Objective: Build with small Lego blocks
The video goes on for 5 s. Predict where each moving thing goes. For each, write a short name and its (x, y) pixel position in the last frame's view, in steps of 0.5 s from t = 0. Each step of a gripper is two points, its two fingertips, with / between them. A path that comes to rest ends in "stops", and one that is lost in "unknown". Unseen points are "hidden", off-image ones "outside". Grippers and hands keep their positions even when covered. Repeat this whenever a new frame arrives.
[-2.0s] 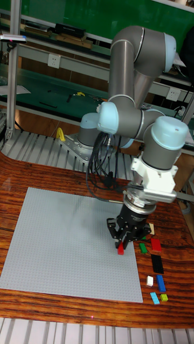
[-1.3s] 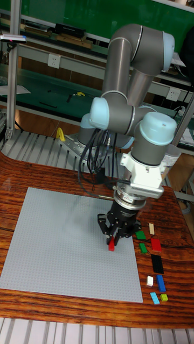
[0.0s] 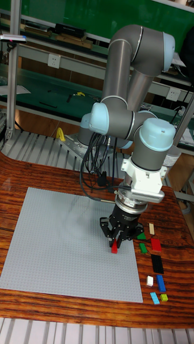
long red Lego brick: (114, 246) (113, 249) (113, 251) (115, 253) (117, 255) (118, 254) (117, 254) (116, 254) (114, 254) stops
black two-finger gripper: (111, 247)/(118, 248) (110, 249)/(117, 250) (109, 252)/(117, 253) (111, 254)/(119, 255) (112, 256)/(121, 256) (110, 255)/(122, 256) (109, 255)/(121, 255) (110, 255)/(120, 255) (110, 255)/(118, 255) stops

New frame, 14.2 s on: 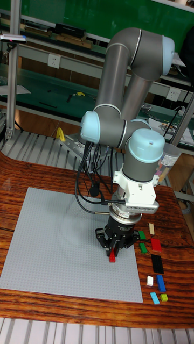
long red Lego brick: (112, 255) (113, 255) (112, 256) (108, 256) (107, 256) (107, 255) (110, 255) (114, 255) (113, 254) (111, 253) (111, 253)
black two-finger gripper: (108, 256)/(116, 256) (109, 256)/(117, 257) (108, 257)/(119, 257) (104, 257)/(123, 256) (103, 257)/(125, 256) (103, 256)/(126, 255) (106, 256)/(123, 256) (110, 255)/(118, 256) (107, 255)/(121, 255) (103, 254)/(123, 255) (103, 254)/(123, 254)

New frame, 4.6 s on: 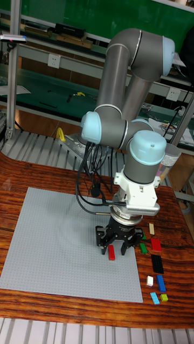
black two-finger gripper: (103, 254)/(123, 255) (103, 254)/(123, 254) (103, 254)/(123, 254) (102, 253)/(124, 253) (103, 256)/(124, 255) (104, 256)/(123, 256) (109, 254)/(120, 254) (114, 251)/(116, 251) (115, 251)/(117, 251) (113, 251)/(116, 251) (111, 250)/(113, 250)

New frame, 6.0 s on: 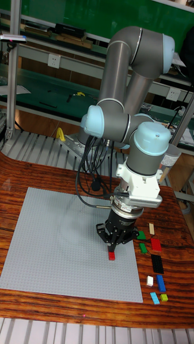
black two-finger gripper: (110, 251)/(112, 251) (110, 252)/(113, 252) (111, 252)/(113, 253) (111, 252)/(114, 253) (112, 253)/(114, 253) (112, 253)/(115, 253) (113, 252)/(115, 253) (113, 252)/(115, 252) (113, 249)/(115, 249) (112, 248)/(114, 248) (111, 247)/(114, 247)

